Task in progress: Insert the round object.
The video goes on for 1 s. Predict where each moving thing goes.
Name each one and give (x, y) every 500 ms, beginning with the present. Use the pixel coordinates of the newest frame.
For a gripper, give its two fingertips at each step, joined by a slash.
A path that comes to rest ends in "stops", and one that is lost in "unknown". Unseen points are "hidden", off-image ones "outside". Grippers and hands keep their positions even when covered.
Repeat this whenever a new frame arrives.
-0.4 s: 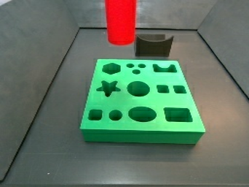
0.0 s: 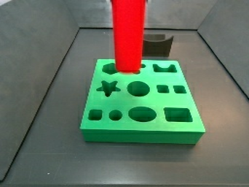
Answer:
red cylinder: (129, 30) (138, 54) (145, 55)
robot gripper: (110, 15)/(146, 15) (122, 42)/(156, 42) (130, 44)/(163, 44)

